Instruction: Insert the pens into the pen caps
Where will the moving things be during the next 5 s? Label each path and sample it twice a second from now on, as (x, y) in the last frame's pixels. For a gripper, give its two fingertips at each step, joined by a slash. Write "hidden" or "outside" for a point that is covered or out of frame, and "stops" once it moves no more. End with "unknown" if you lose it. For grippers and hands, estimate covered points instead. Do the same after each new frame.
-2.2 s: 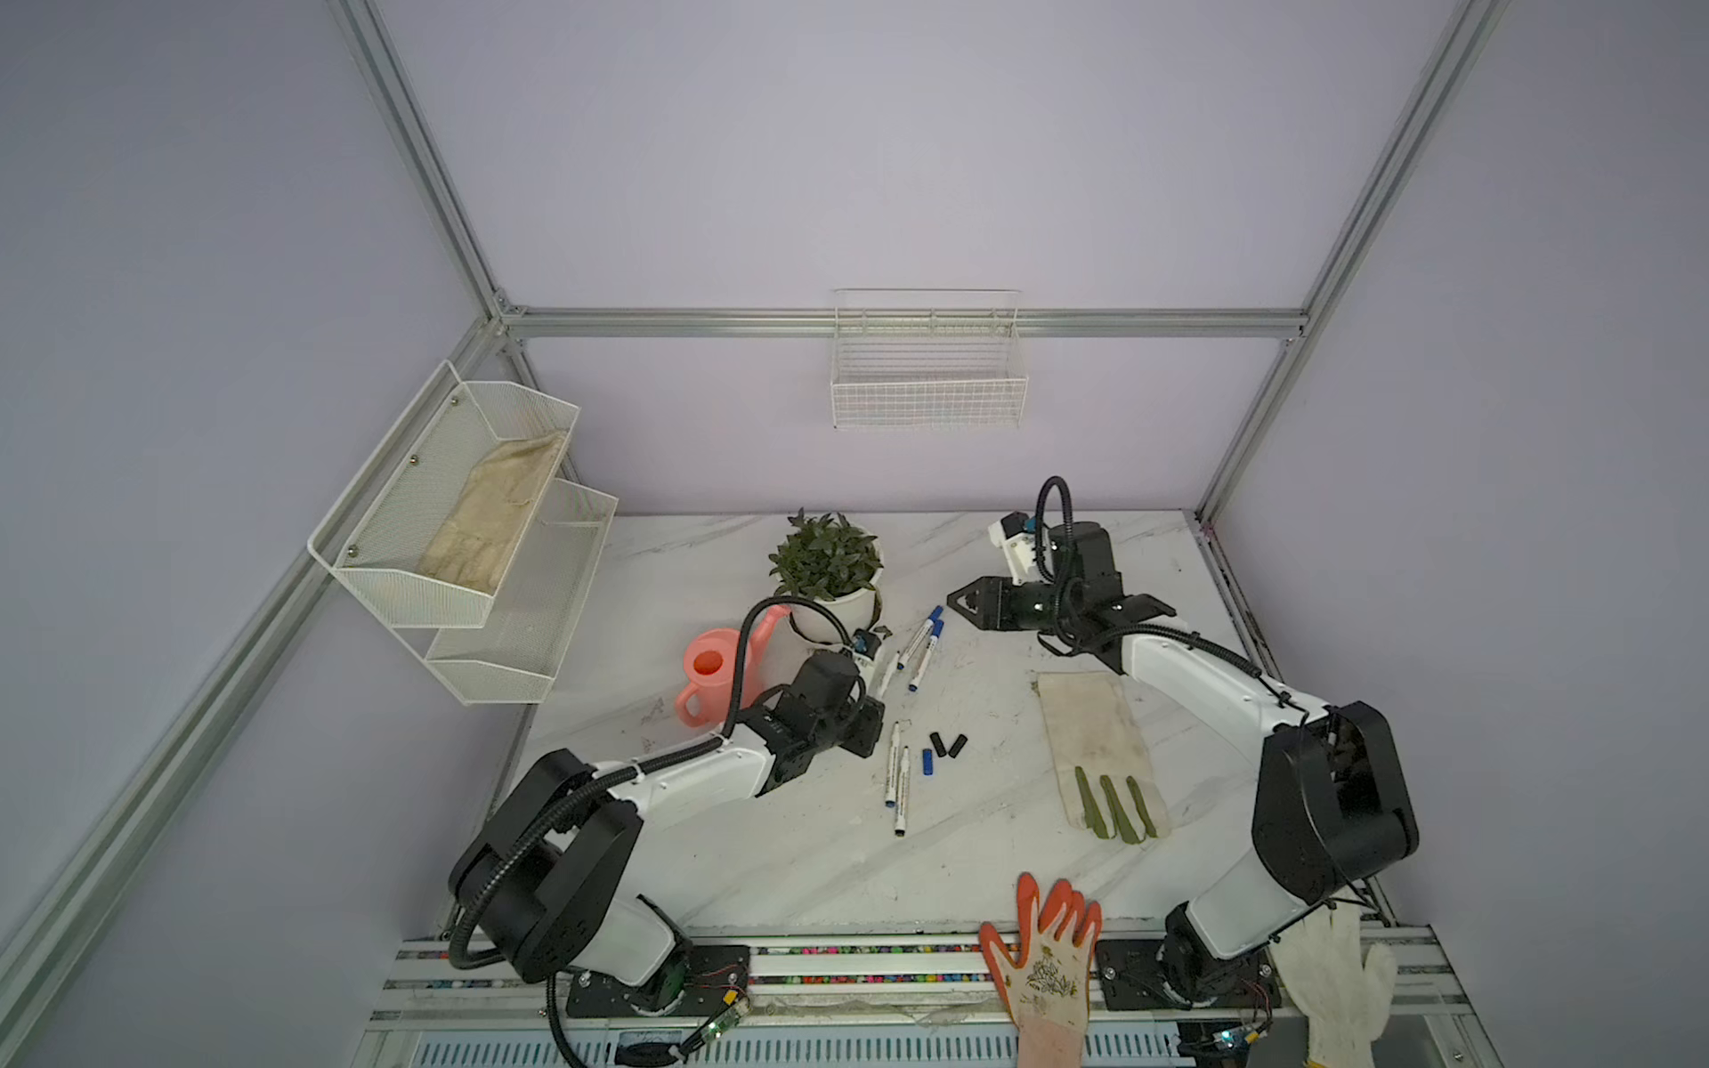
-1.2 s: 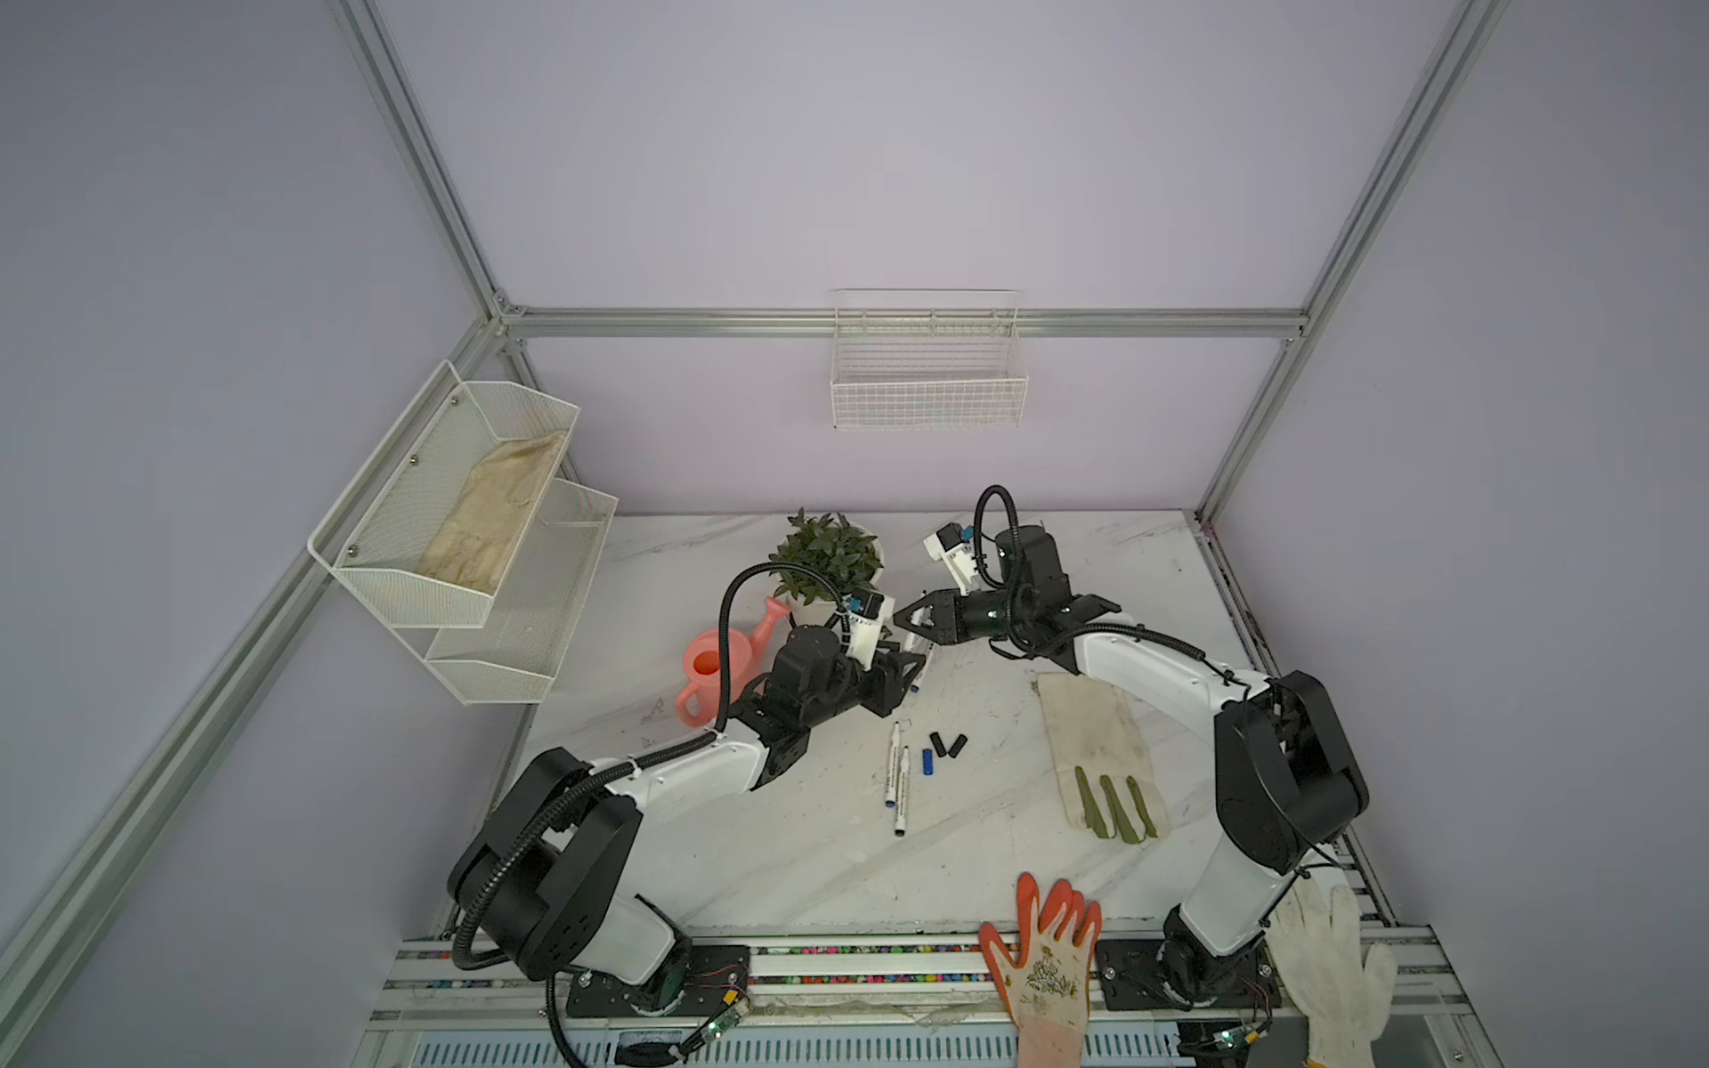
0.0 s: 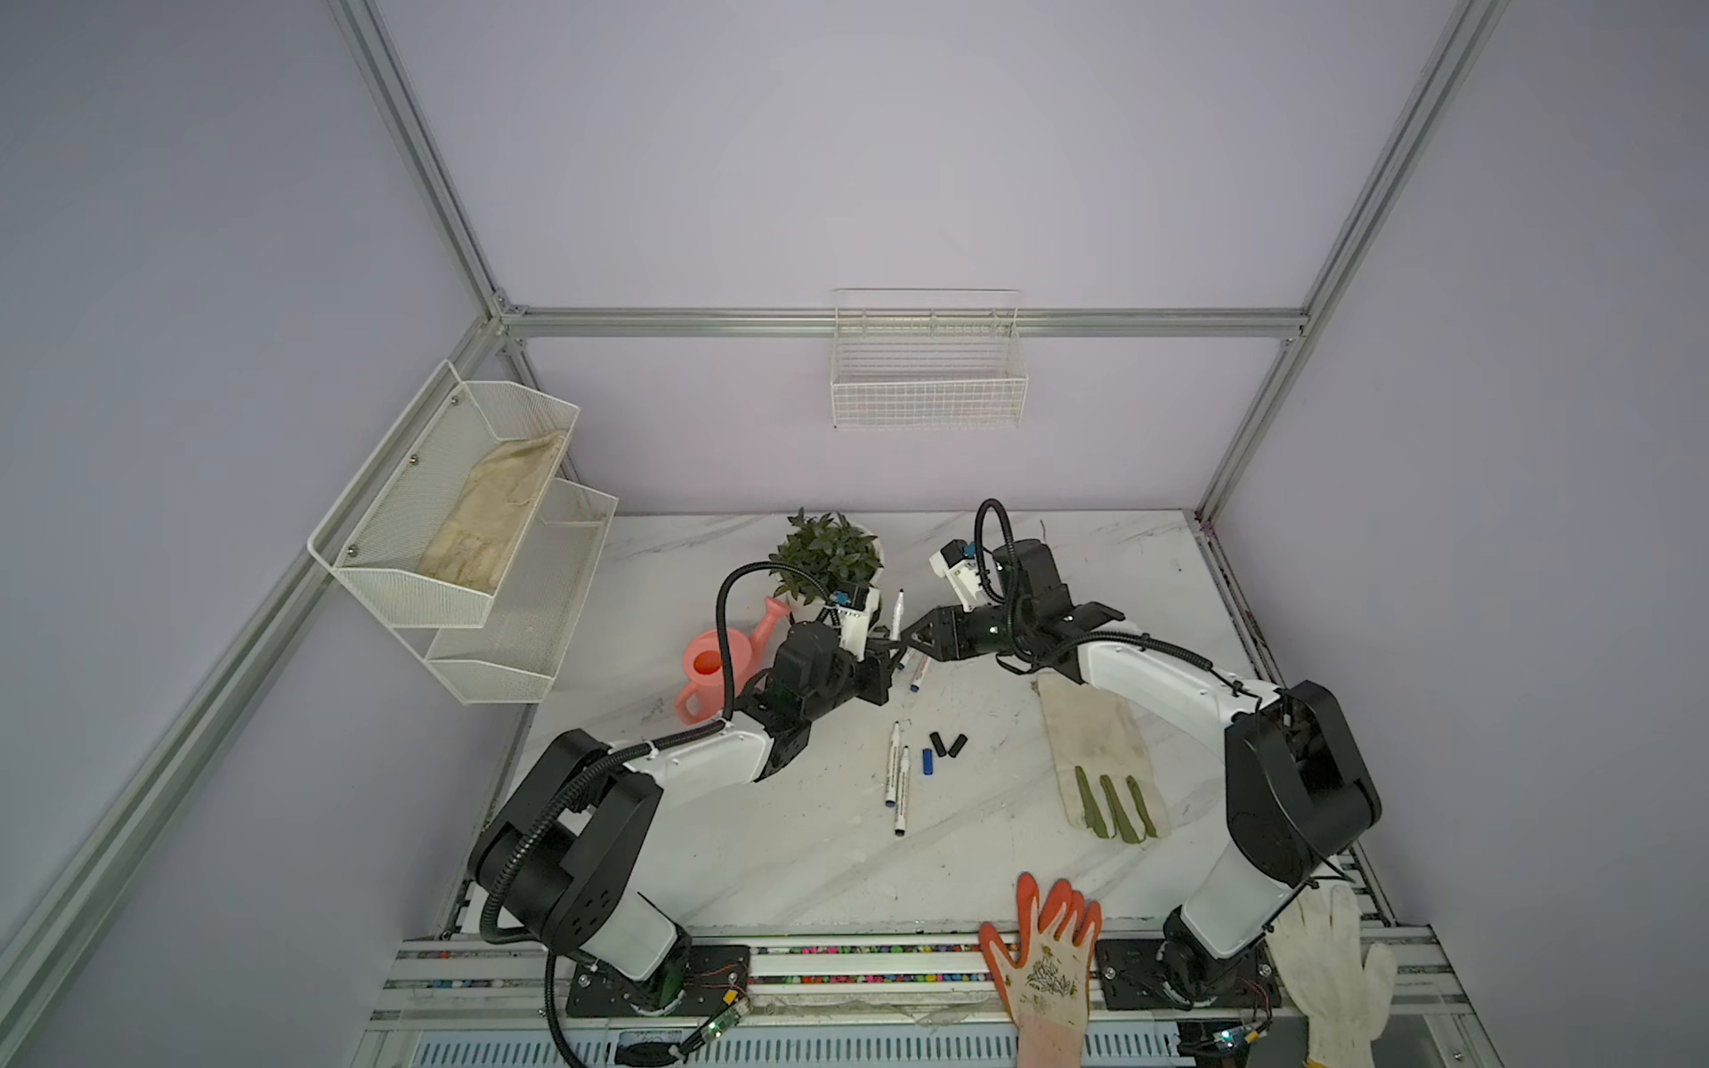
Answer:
white marker with black tip: (894, 627) (852, 598) (846, 595) (844, 593) (844, 593) (846, 593) (846, 593) (846, 592) (846, 591) (846, 590) (881, 619)
robot's left gripper: (897, 643)/(902, 645) (857, 612)/(863, 613) (852, 610)/(857, 611) (851, 610)/(856, 610) (852, 610)/(857, 610) (855, 611)/(860, 611) (855, 608)/(860, 609) (854, 611)/(860, 611) (852, 605)/(857, 605) (852, 605)/(857, 606) (890, 625)/(895, 627)
robot's right gripper: (903, 637)/(919, 634) (953, 764)/(977, 756) (954, 760)/(979, 753) (945, 737)/(972, 728) (968, 700)/(989, 700) (983, 667)/(1015, 670) (992, 667)/(1020, 656) (984, 642)/(1009, 626) (976, 626)/(994, 615) (975, 612)/(980, 610) (977, 564)/(983, 564)

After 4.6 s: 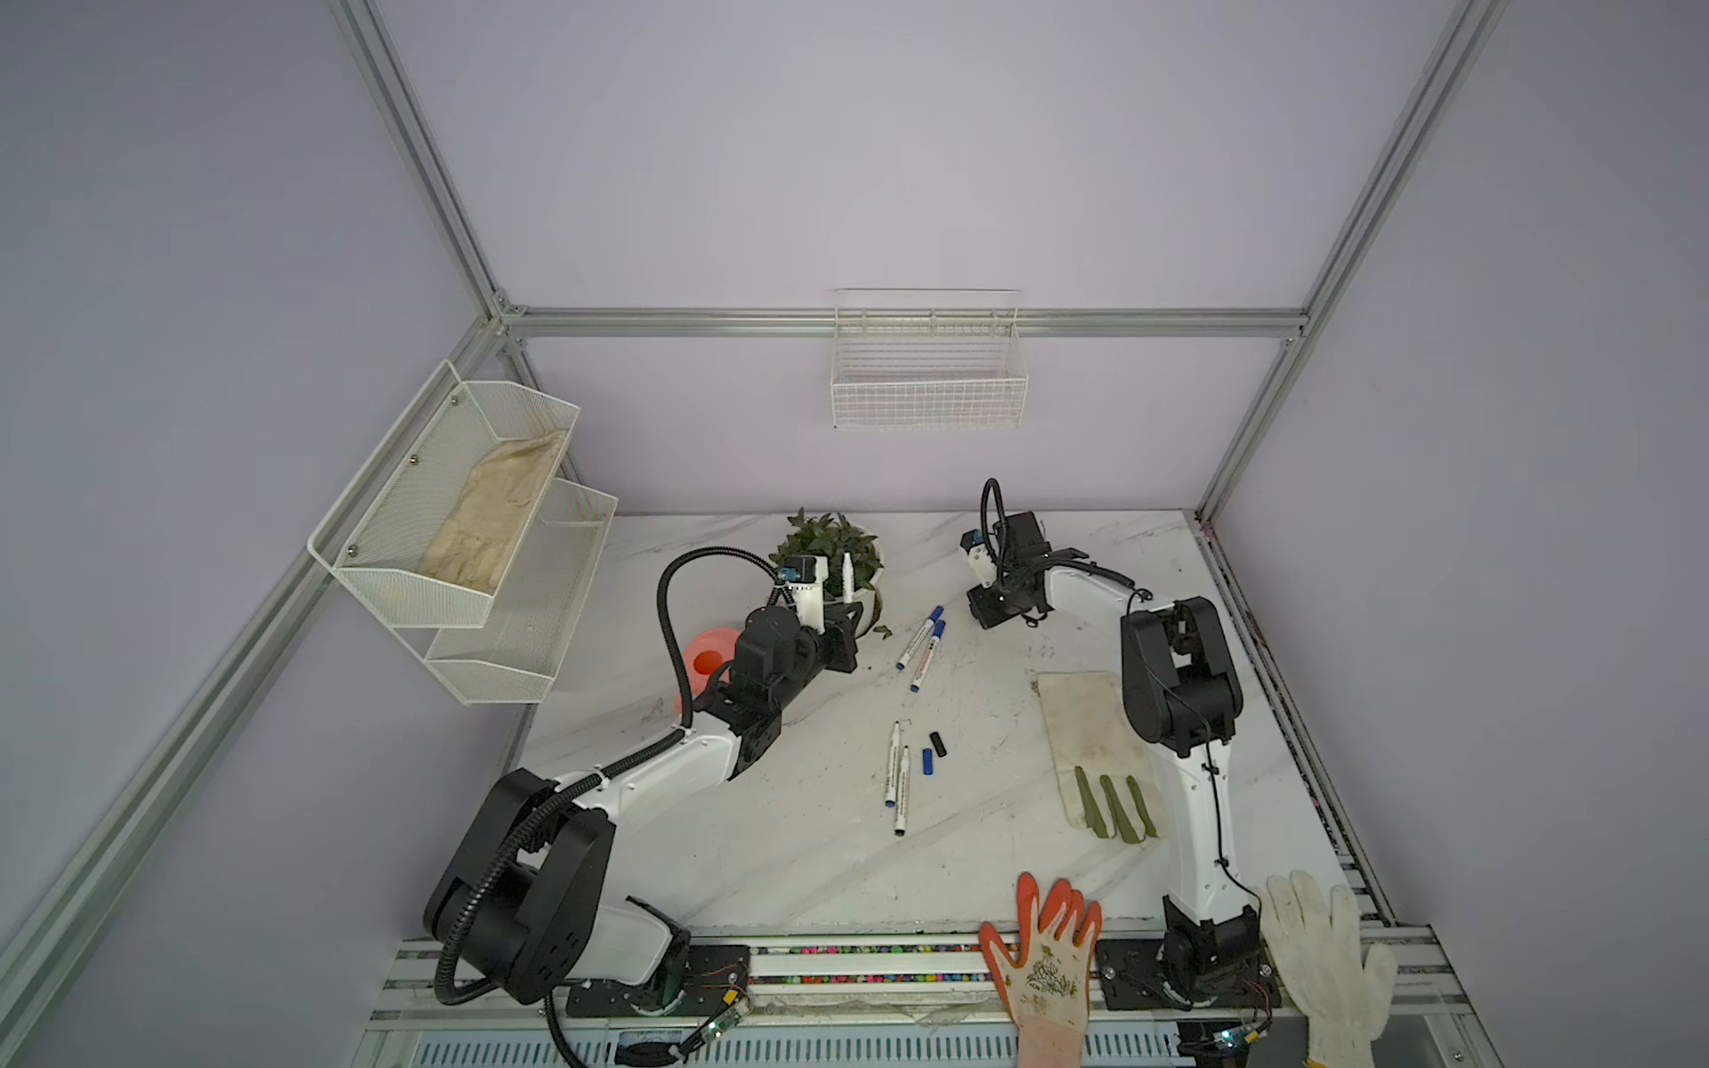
white marker with black tip: (846, 590) (889, 626) (925, 652) (929, 641) (929, 638) (930, 633) (934, 619) (935, 617) (935, 617) (917, 619) (903, 622)
robot's left gripper: (854, 606)/(859, 607) (908, 637)/(913, 640) (929, 661)/(934, 664) (930, 655)/(934, 659) (930, 651)/(934, 654) (930, 644)/(934, 647) (937, 631)/(940, 633) (935, 626)/(939, 629) (936, 622)/(940, 626) (923, 623)/(927, 626) (903, 623)/(908, 627)
robot's right gripper: (974, 611)/(979, 608) (977, 544)/(982, 543) (939, 565)/(943, 564) (936, 575)/(940, 574) (932, 580)/(936, 579) (931, 581)/(935, 580) (935, 575)/(939, 573) (934, 578)/(937, 575) (945, 582)/(948, 579) (924, 586)/(928, 583) (915, 595)/(919, 593)

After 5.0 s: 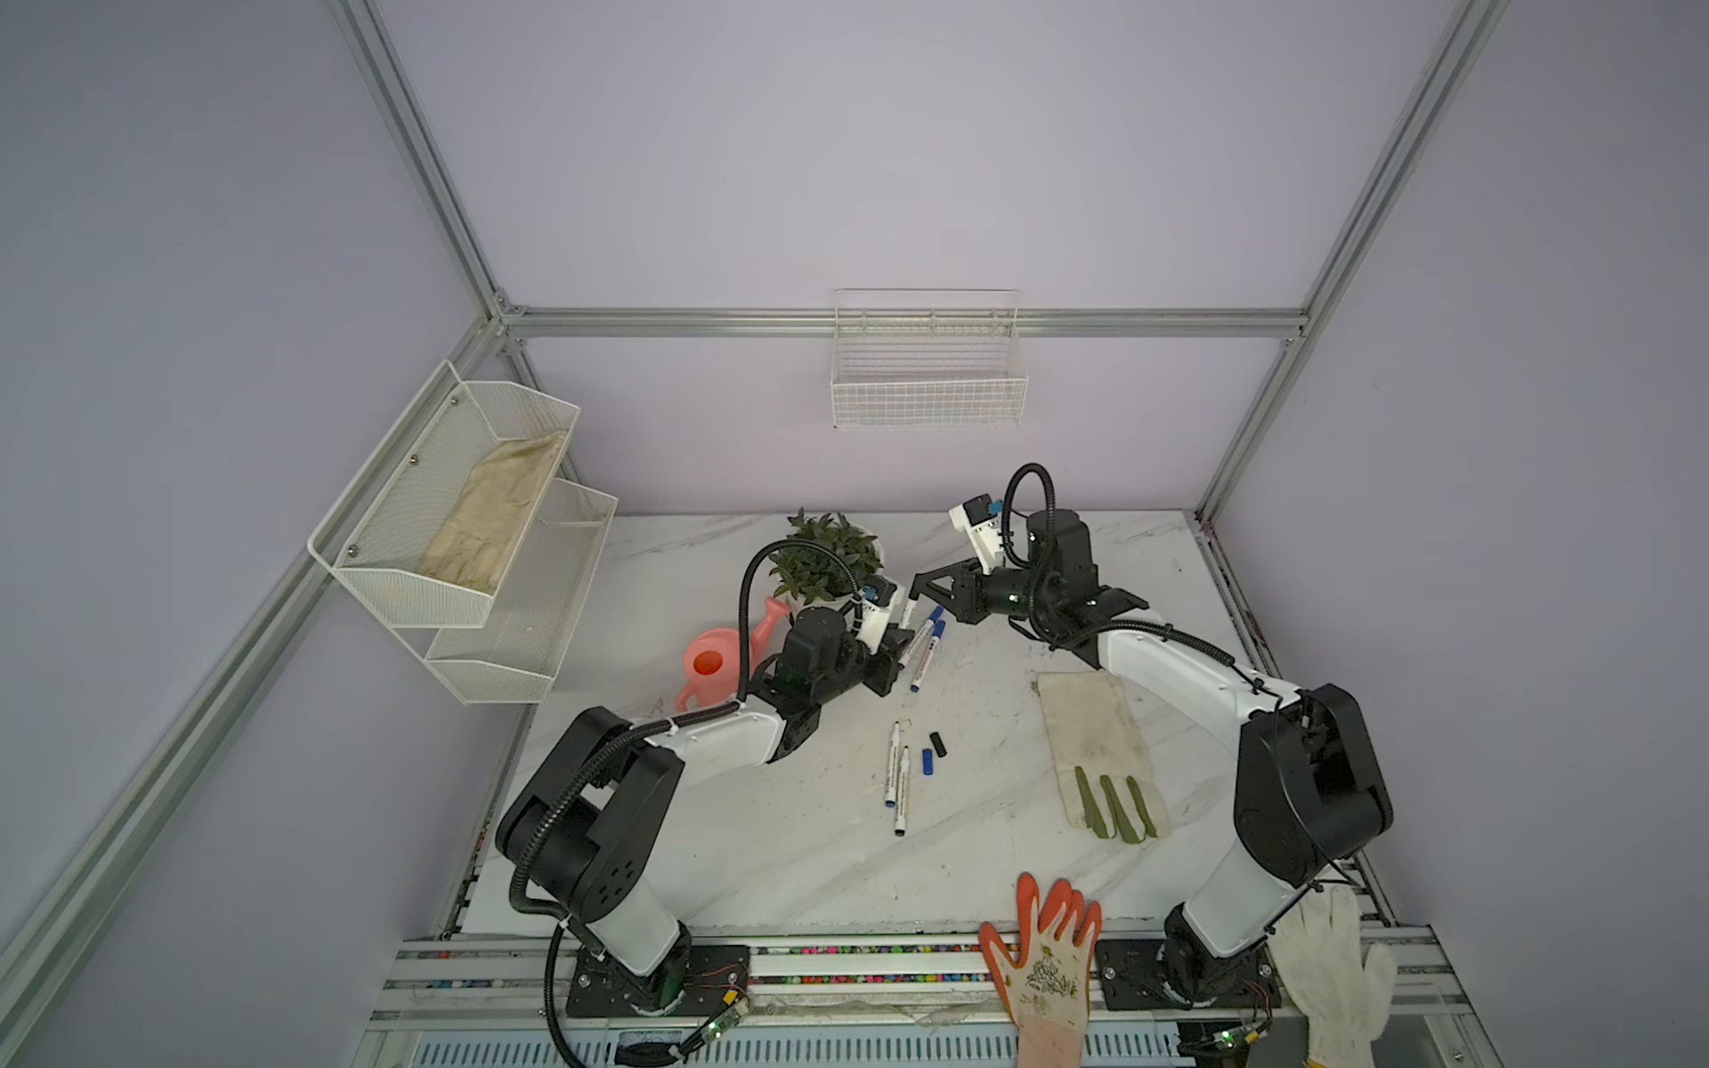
white marker with black tip: (903, 622) (920, 568) (910, 508) (935, 588) (945, 631) (951, 662) stops
black pen cap: (916, 587) (915, 531) (901, 468) (939, 557) (957, 605) (972, 640) stops
robot's left gripper: (904, 623)/(909, 626) (925, 584)/(928, 585) (928, 510)/(933, 514) (944, 622)/(948, 626) (943, 674)/(948, 677) (948, 675)/(956, 681) (945, 673)/(955, 681) (941, 655)/(961, 669) (879, 697)/(909, 719) (872, 730)/(902, 754) (858, 752)/(882, 771)
robot's right gripper: (915, 595)/(919, 593) (920, 587)/(923, 585) (938, 642)/(939, 642) (1003, 582)/(1004, 582) stops

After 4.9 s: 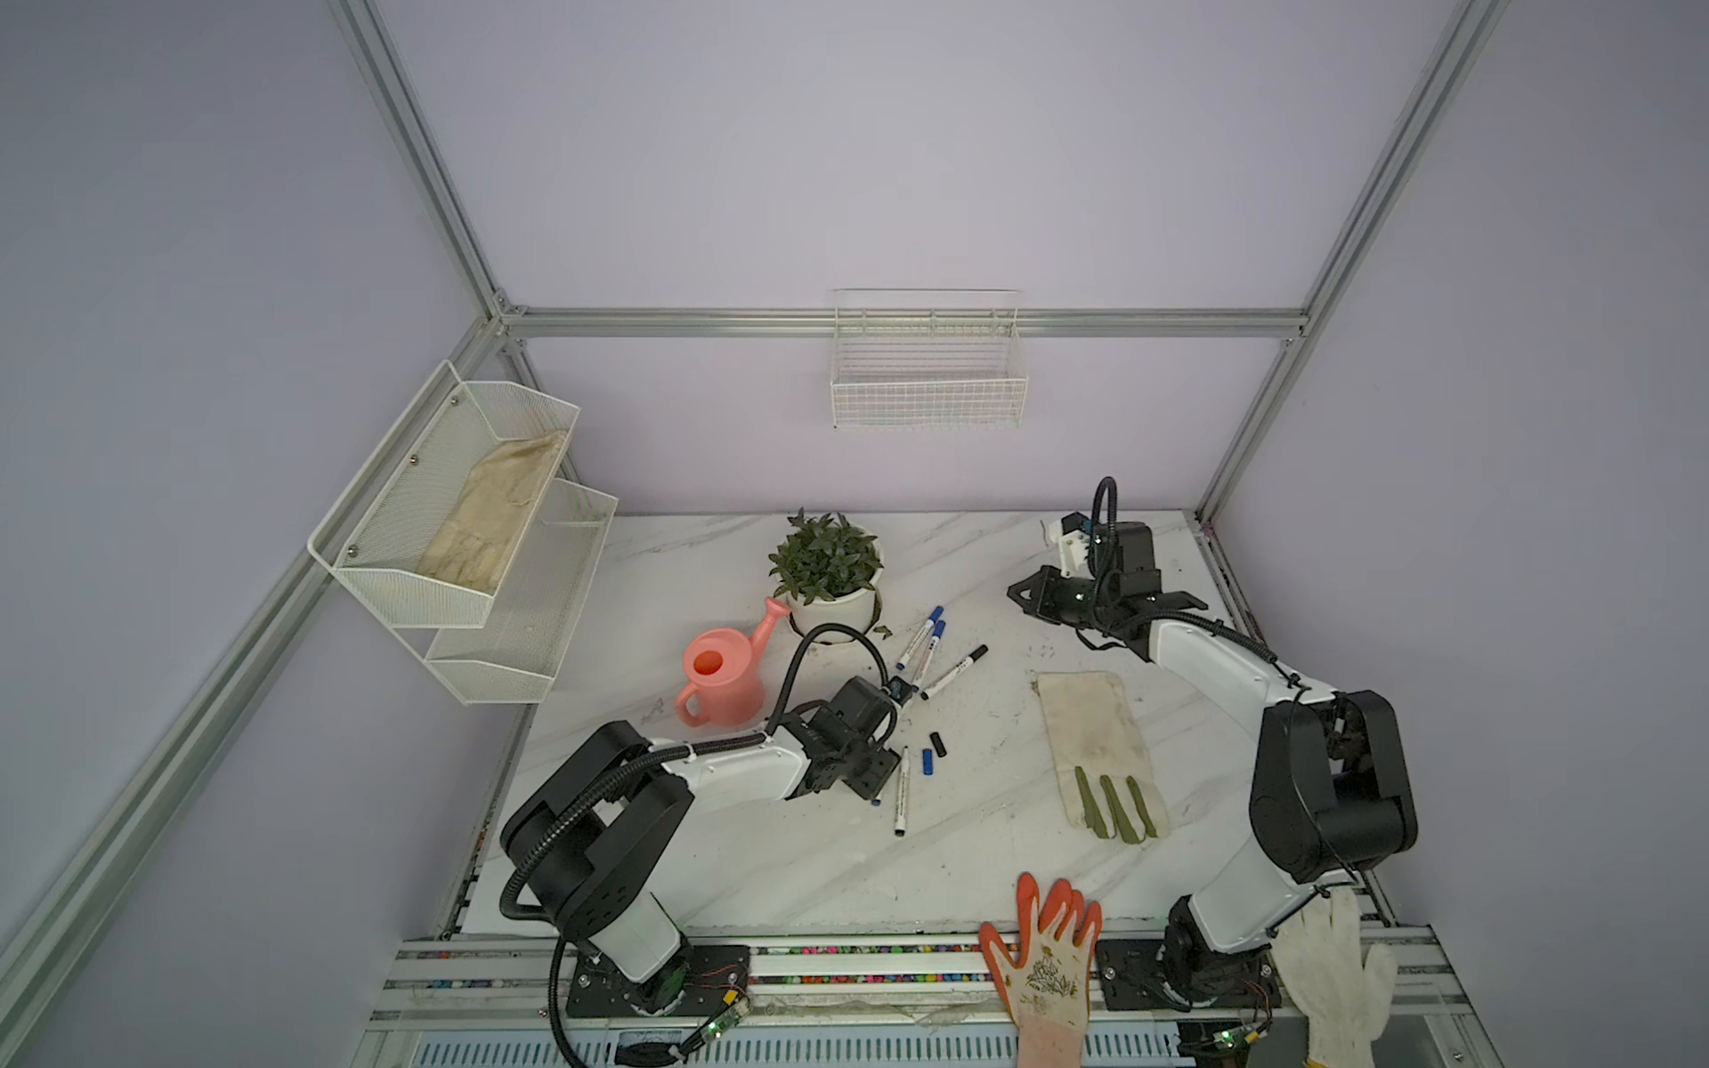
white marker with blue tip: (892, 764) hidden hidden (887, 622) (888, 619) (892, 625) (897, 627) (891, 621) (857, 601) stops
robot's left gripper: (862, 745)/(889, 768) (856, 761)/(864, 767) (871, 693)/(875, 695) (900, 644)/(905, 646) (902, 637)/(914, 642) (906, 643)/(921, 650) (915, 645)/(927, 651) (914, 641)/(920, 643) (864, 613)/(871, 614) stops
robot's right gripper: (1010, 590)/(1011, 591) (1011, 592)/(1012, 592) (936, 616)/(947, 616) (900, 614)/(915, 611) (897, 611)/(902, 611) (900, 618)/(905, 618) (904, 618)/(908, 618) (909, 621)/(918, 620) (908, 762)/(922, 753) (920, 770)/(936, 761) (928, 765)/(934, 760)

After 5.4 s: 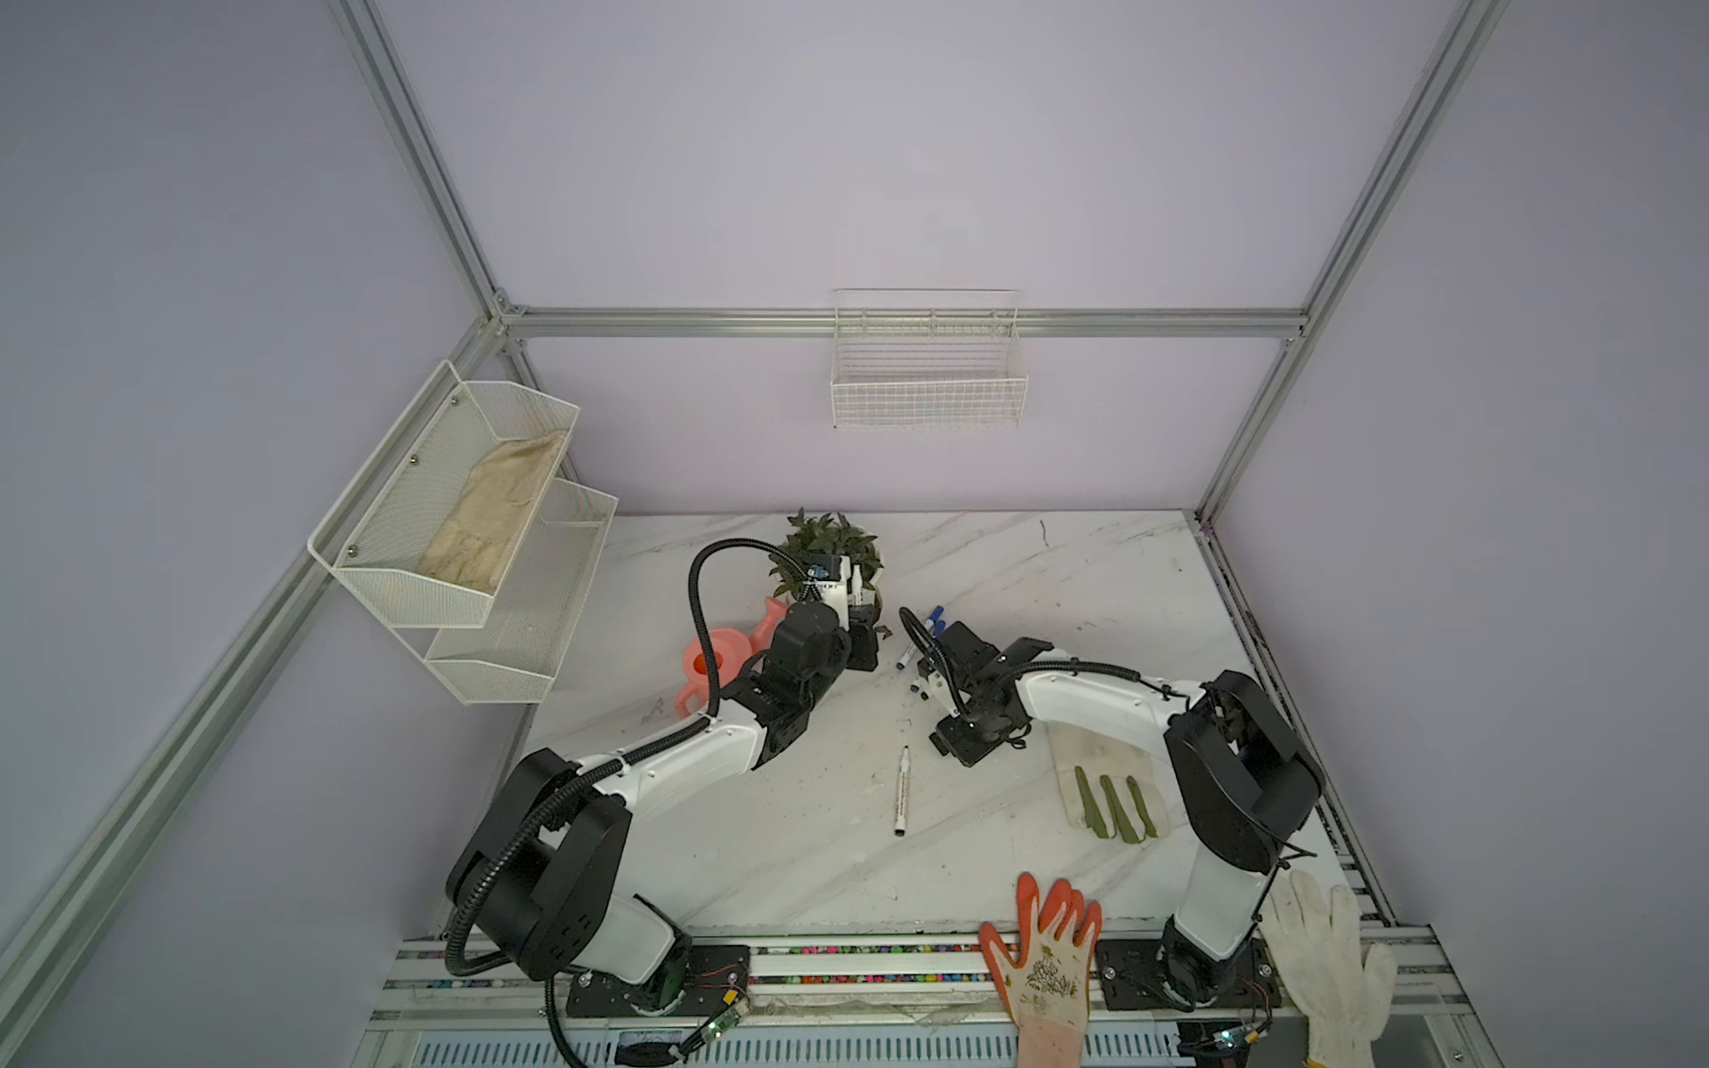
robot's right gripper: (962, 747)/(969, 742) (958, 746)/(976, 733) (973, 745)/(993, 733) (1002, 703)/(1024, 696) (1018, 634)/(1033, 635) (1016, 666)/(1026, 667) (1029, 638)/(1056, 645) (1034, 651)/(1063, 665) (1033, 656)/(1053, 667) (1023, 650)/(1039, 655) (1010, 655)/(1035, 661)

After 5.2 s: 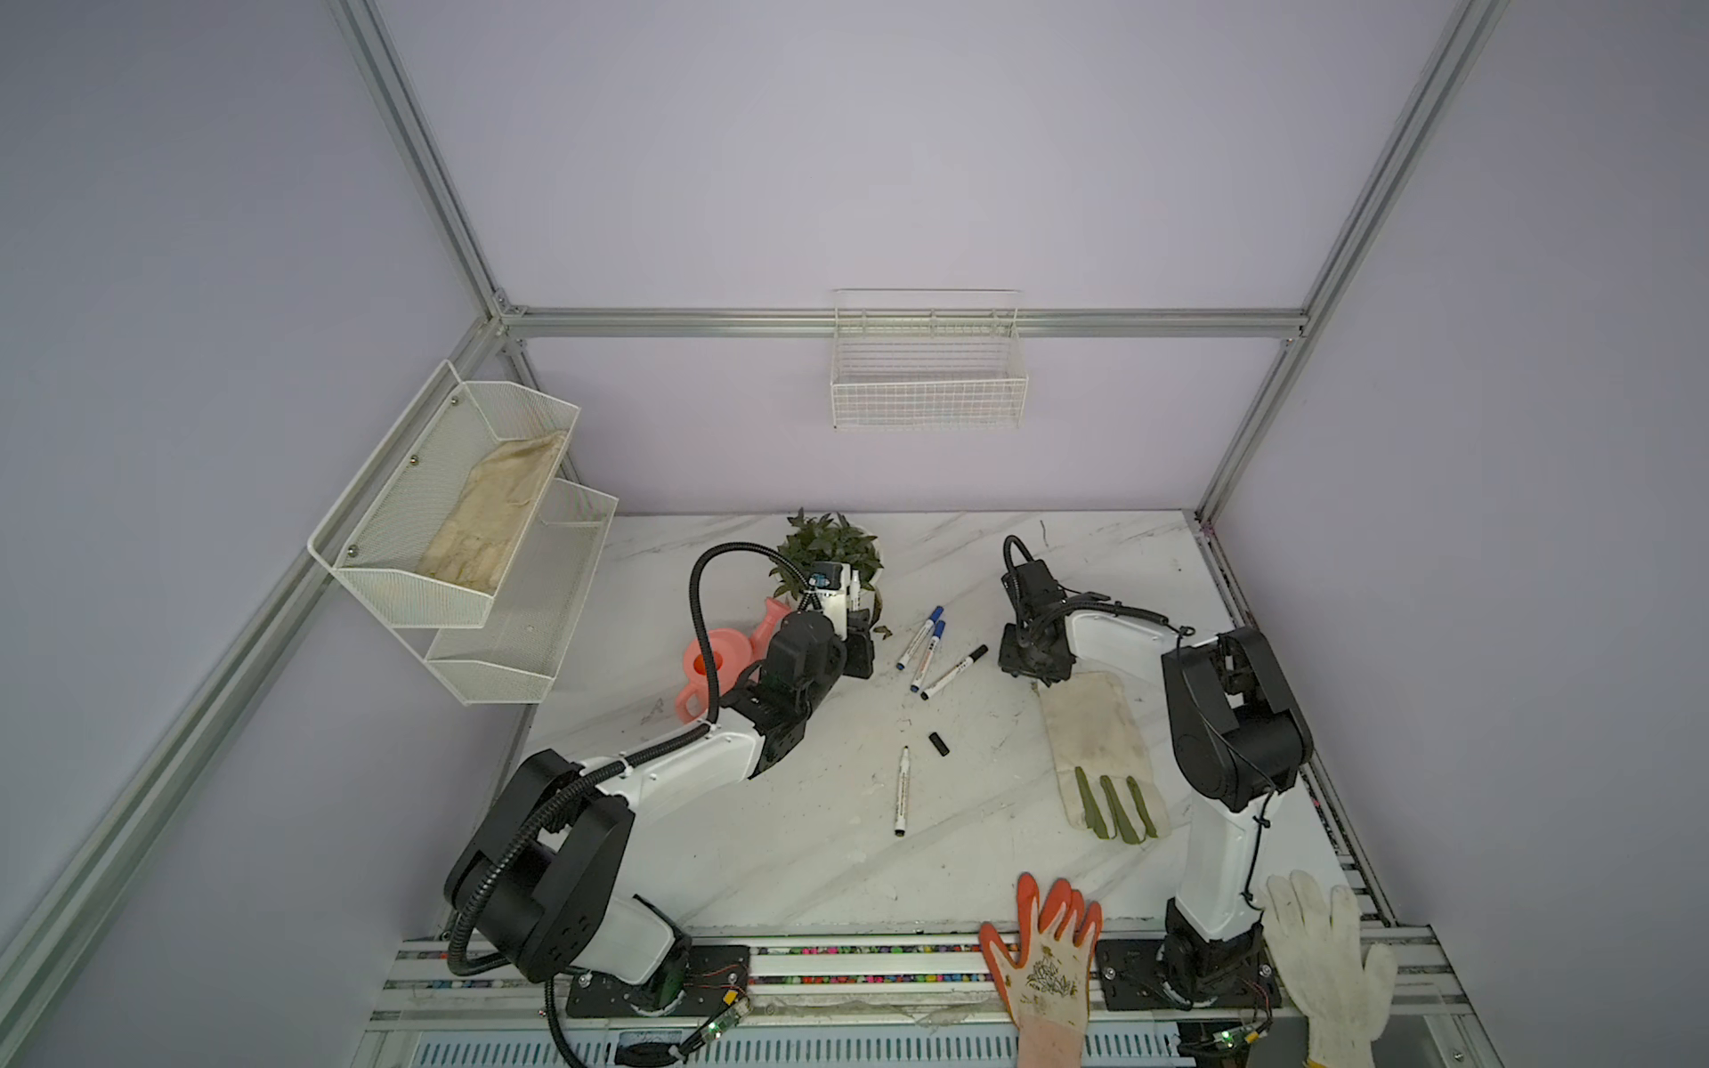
white marker with blue tip: (854, 606) (872, 613) (889, 620) (899, 624) (897, 622) (901, 621) (906, 609) (908, 602) (908, 581) (912, 591) (916, 606)
robot's left gripper: (859, 612)/(866, 613) (864, 613)/(870, 615) (898, 633)/(904, 636) (907, 633)/(913, 636) (905, 631)/(910, 634) (911, 630)/(917, 633) (918, 622)/(922, 625) (917, 607)/(922, 611) (922, 578)/(928, 582) (924, 584)/(930, 589) (929, 601)/(934, 606)
robot's right gripper: (1014, 661)/(1039, 666) (1020, 668)/(1032, 671) (991, 628)/(997, 630) (905, 564)/(909, 564) (902, 569)/(906, 568) (902, 580)/(906, 579) (907, 580)/(910, 578) (912, 578)/(915, 575) (913, 564)/(920, 557) (910, 568)/(927, 556) (901, 553)/(916, 545)

